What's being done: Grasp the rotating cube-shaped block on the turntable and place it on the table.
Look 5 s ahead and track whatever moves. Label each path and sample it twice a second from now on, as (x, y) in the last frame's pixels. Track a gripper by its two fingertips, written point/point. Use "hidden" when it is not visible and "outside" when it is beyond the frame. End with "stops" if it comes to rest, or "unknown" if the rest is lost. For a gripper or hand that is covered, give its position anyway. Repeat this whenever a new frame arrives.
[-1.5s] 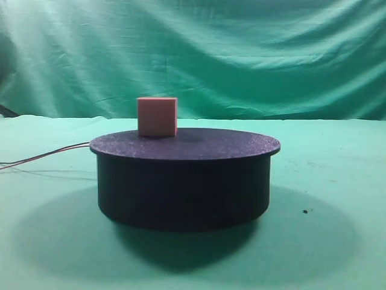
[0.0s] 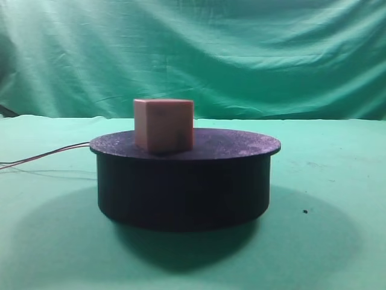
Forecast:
pink cube block: (163, 126) (198, 125) (225, 124) (230, 120) (222, 117) (234, 86) (315, 51) (360, 177) (367, 182) stops
black robot gripper: outside outside outside (325, 55)/(352, 59) (230, 100)/(276, 108) (211, 99)/(247, 106) (298, 61)/(334, 65) (339, 150)/(378, 140) (341, 71)/(378, 74) outside outside

